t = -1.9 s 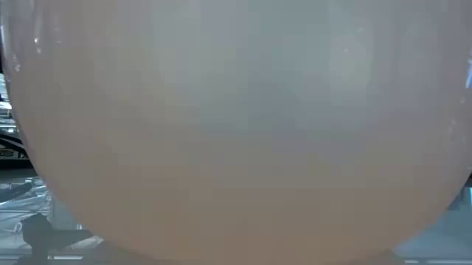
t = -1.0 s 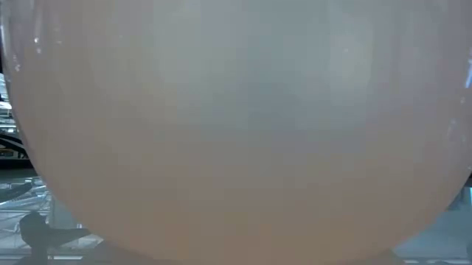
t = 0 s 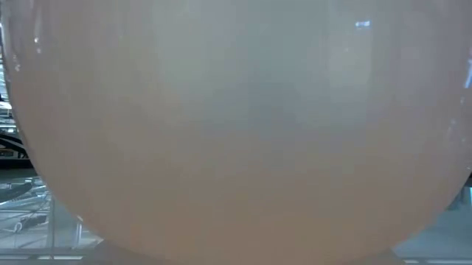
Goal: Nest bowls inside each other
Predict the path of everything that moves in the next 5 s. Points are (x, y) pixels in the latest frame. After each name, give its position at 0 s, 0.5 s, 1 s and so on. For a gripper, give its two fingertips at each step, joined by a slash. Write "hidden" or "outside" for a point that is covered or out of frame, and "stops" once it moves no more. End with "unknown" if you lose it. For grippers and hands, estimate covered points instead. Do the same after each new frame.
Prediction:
peach bowl: (240, 110) (240, 110) (240, 110) (240, 110) (240, 110) (251, 106) (302, 81) (226, 40) (214, 58) (231, 99) (241, 119)
left gripper: outside outside outside outside outside outside outside outside outside (127, 39)/(124, 6) (100, 66)/(95, 47)
right gripper: outside outside outside outside outside outside outside (215, 56)/(220, 64) (237, 74)/(241, 81) (252, 97)/(256, 102) (257, 113)/(263, 116)

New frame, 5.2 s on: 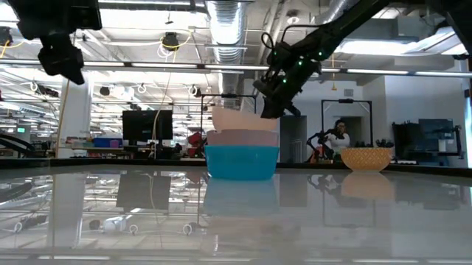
gray bowl: hidden hidden hidden hidden hidden (159, 48) (226, 83) (245, 99) (237, 114) (236, 125) (237, 136)
left gripper: (83, 84)/(75, 74) outside outside outside outside outside (193, 95)/(198, 88) (217, 107)/(220, 101) (213, 116)/(217, 112) (212, 119)/(219, 116) (213, 121)/(223, 117)
right gripper: (260, 119)/(266, 122) (257, 92)/(264, 101) (254, 66)/(262, 79) outside outside outside outside (339, 72)/(349, 77) (351, 104)/(362, 104) (352, 123)/(364, 125) (350, 139)/(363, 145)

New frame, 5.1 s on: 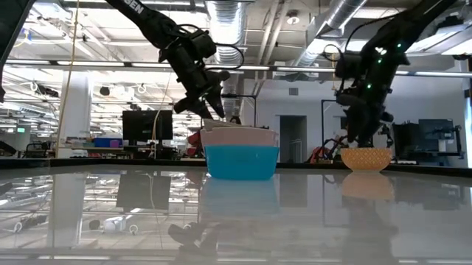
gray bowl: (237, 138) (243, 135) (244, 135) stops
orange patterned bowl: (366, 159) (366, 159) (353, 152) (318, 120) (292, 111) (271, 119) (251, 126) hidden hidden hidden hidden
blue plastic bowl: (242, 162) (242, 162) (242, 162) (242, 162) (242, 162) (242, 162) (242, 162) (242, 162) (242, 162) (242, 162) (260, 133)
left gripper: (213, 121)/(224, 118) (216, 119)/(229, 113) (222, 104)/(234, 92) (221, 93)/(231, 79) (208, 86)/(216, 71) (186, 81)/(195, 65) (164, 77)/(173, 59) (174, 97)/(186, 78) (190, 124)/(206, 104) (207, 150)/(227, 130) (229, 146)/(237, 133)
right gripper: (350, 142)/(363, 149) (355, 161)/(361, 156) (338, 144)/(345, 141) (306, 106)/(312, 107) (281, 98)/(288, 101) (262, 109)/(269, 111) (243, 119)/(251, 122) (252, 92)/(259, 89) (269, 54)/(274, 45) (286, 17)/(288, 1) outside

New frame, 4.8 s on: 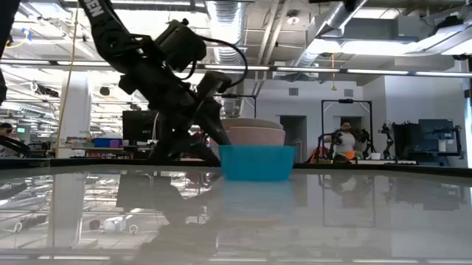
blue plastic bowl: (257, 163) (265, 88) (249, 82) (246, 97) (242, 112) (240, 124) hidden hidden hidden hidden hidden
left gripper: (221, 166)/(232, 150) (240, 116)/(244, 108) (230, 98)/(234, 92) (228, 107)/(232, 101) (225, 116)/(231, 110) (221, 120)/(227, 113) (209, 100)/(218, 90) (197, 79)/(208, 67) (179, 56)/(188, 40) (157, 54)/(163, 35) (137, 86)/(143, 67)
right gripper: outside outside (321, 5)/(324, 1) (321, 5)/(324, 1) (321, 5)/(324, 1) (322, 5)/(325, 1) (326, 5)/(330, 0) (331, 5)/(335, 0) (329, 40)/(333, 27) (329, 87)/(332, 67) (337, 115)/(340, 97)

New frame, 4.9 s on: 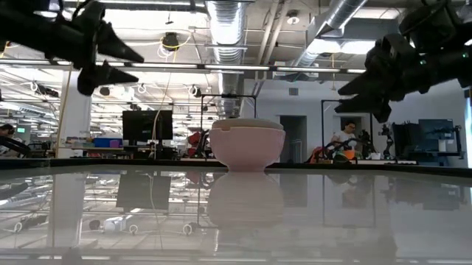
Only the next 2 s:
left gripper: (139, 80)/(145, 60) (131, 108)/(136, 92) (123, 136)/(128, 124) (123, 144)/(127, 133) (134, 123)/(136, 107)
right gripper: (334, 110)/(338, 91) (347, 134)/(350, 118) (360, 158)/(362, 144) (360, 156)/(363, 142) (340, 114)/(348, 97)

